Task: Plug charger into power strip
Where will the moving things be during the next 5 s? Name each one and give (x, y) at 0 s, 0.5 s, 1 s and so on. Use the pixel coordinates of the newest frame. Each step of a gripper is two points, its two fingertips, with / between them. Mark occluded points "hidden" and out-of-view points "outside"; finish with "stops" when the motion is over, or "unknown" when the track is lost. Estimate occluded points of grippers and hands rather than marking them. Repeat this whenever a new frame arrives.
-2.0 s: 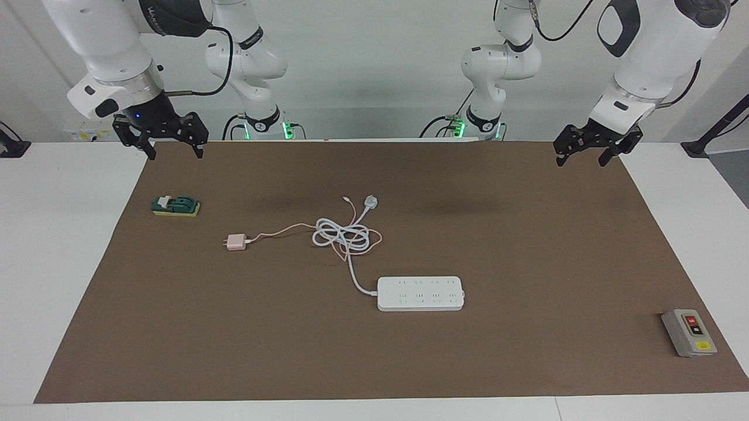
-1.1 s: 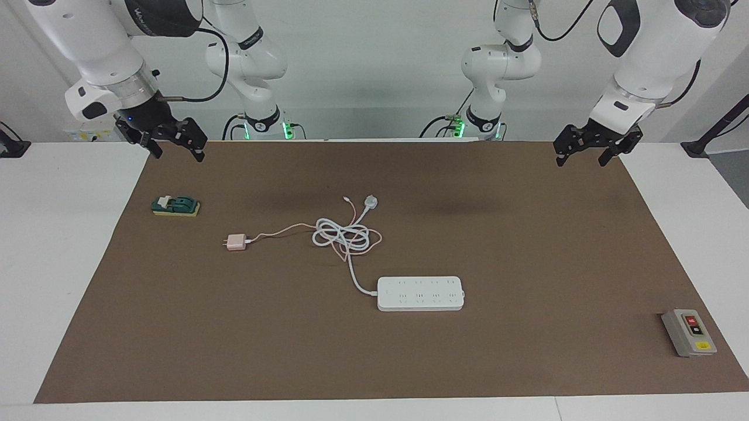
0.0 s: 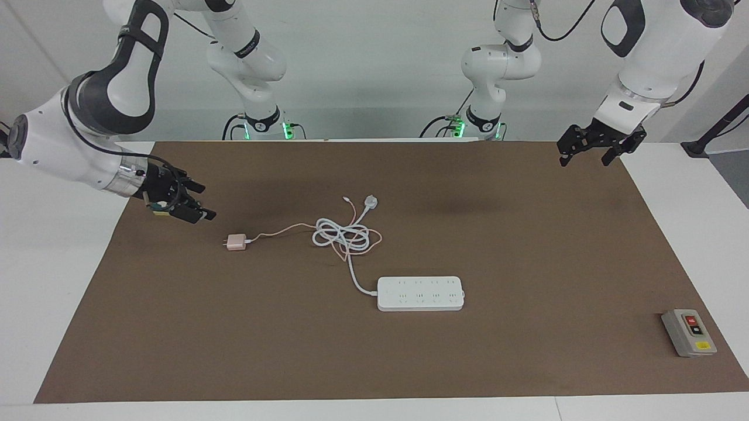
pink charger: (236, 242) (236, 242) (236, 242) (236, 242) (236, 242) (236, 242) (236, 242) (237, 243) (253, 247) (308, 237) (365, 224)
robot's left gripper: (565, 162)/(604, 161) (556, 160)/(594, 161) (520, 149)/(545, 161) (485, 157)/(493, 177) (465, 181)/(461, 200) (432, 197)/(425, 217) (419, 195)/(413, 217) (421, 204)/(418, 228) stops
robot's right gripper: (204, 192)/(214, 216) (214, 219)/(214, 247) (233, 226)/(234, 254) (241, 226)/(243, 253) (240, 228)/(241, 254) (239, 230)/(241, 256) (238, 233)/(239, 257) (240, 240)/(241, 253) (256, 243)/(257, 258) (310, 230)/(312, 247) (372, 218)/(373, 235)

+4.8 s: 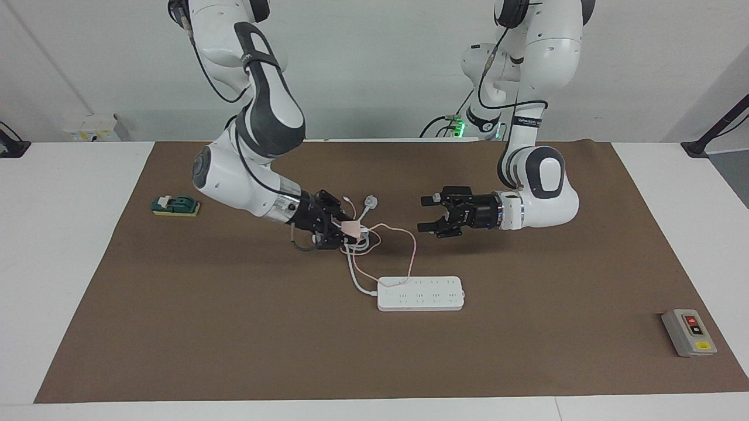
pink charger: (351, 229) (391, 215) (398, 212) (405, 209) stops
robot's left gripper: (424, 202)/(420, 227) (425, 201)/(421, 226) (425, 201)/(421, 226) (448, 200)/(439, 226) (449, 202)/(441, 228) (424, 203)/(419, 228) (421, 202)/(417, 227) (421, 199)/(416, 224) (420, 198)/(414, 223) (417, 200)/(413, 221) (414, 206)/(412, 219)
robot's right gripper: (351, 224)/(353, 241) (390, 210)/(393, 227) (405, 204)/(408, 220) stops

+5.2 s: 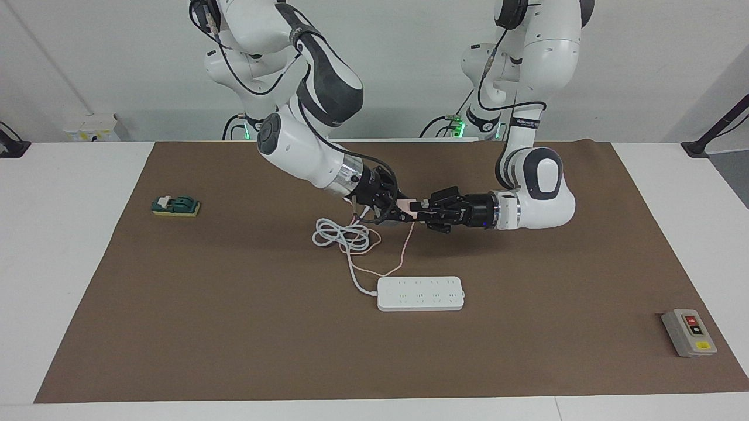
pink charger: (407, 207) (407, 207) (422, 220) (489, 206) (550, 185) (552, 196) (538, 205) (521, 237) (527, 276) (527, 303) (501, 303)
robot's left gripper: (413, 208)/(412, 216) (413, 207)/(411, 216) (431, 220)/(431, 228) (498, 208)/(502, 213) (554, 185)/(561, 187) (561, 200)/(568, 198) (550, 202)/(556, 196) (530, 240)/(528, 230) (539, 279)/(532, 267) (536, 306)/(530, 294) (513, 307)/(507, 295)
robot's right gripper: (406, 202)/(409, 219) (406, 199)/(409, 220) (402, 193)/(407, 224) (367, 203)/(368, 236) (316, 206)/(323, 234) (255, 211)/(278, 226) (201, 207)/(238, 209) (161, 182)/(206, 175) (152, 152)/(196, 147) stops

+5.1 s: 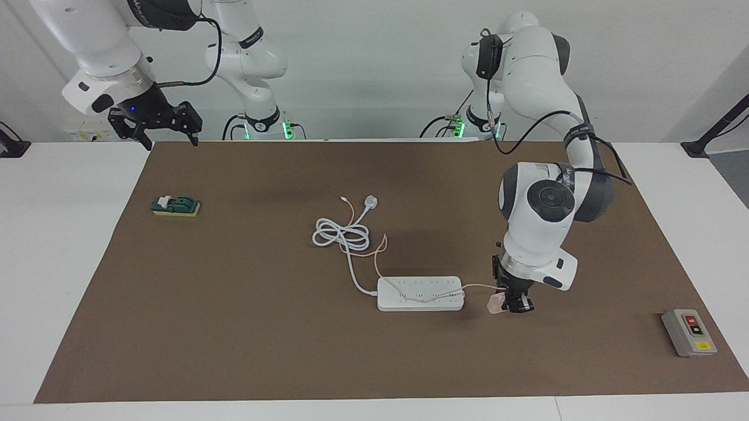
pink charger: (496, 303) (467, 287) (459, 278) (453, 277) stops
robot's left gripper: (507, 306)/(501, 295) (475, 291)/(470, 280) (468, 282)/(464, 271) (459, 280)/(456, 269) stops

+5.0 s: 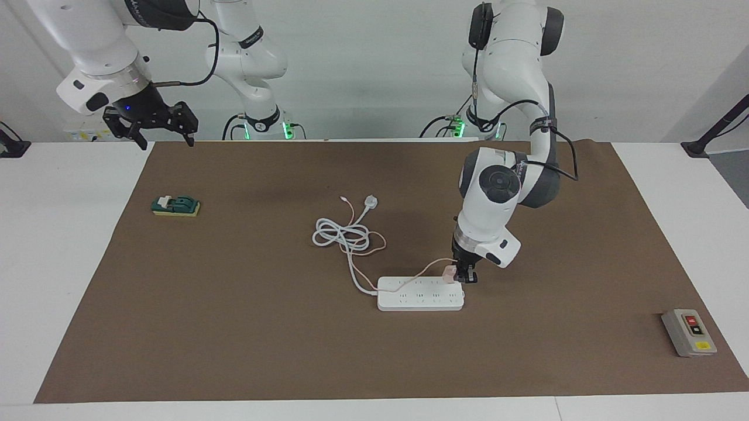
robot's left gripper: (458, 278)/(456, 268) (459, 277)/(457, 267) (462, 279)/(459, 268) (463, 279)/(461, 269) (459, 278)/(457, 268) (459, 279)/(457, 269) (458, 281)/(456, 271) (458, 281)/(456, 271) (457, 282)/(455, 272) (460, 284)/(457, 266) (492, 275)/(488, 243)

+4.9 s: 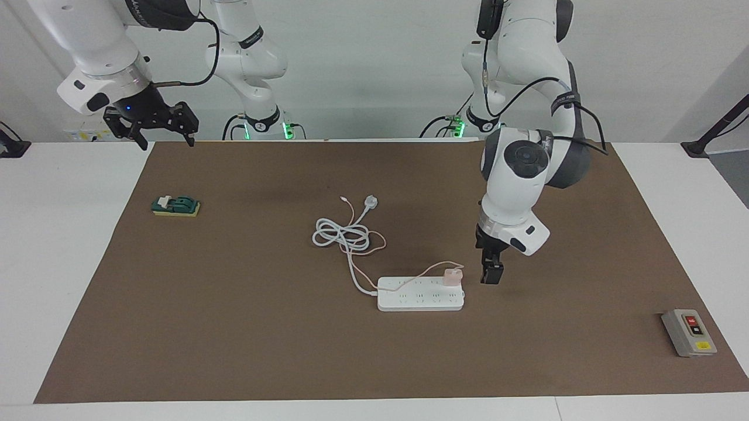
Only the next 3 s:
robot's left gripper: (486, 280)/(480, 248) (515, 256)/(521, 226) (540, 233)/(559, 209) (580, 180)/(609, 168) (572, 164)/(603, 154) (561, 160)/(596, 156) (560, 159)/(596, 156)

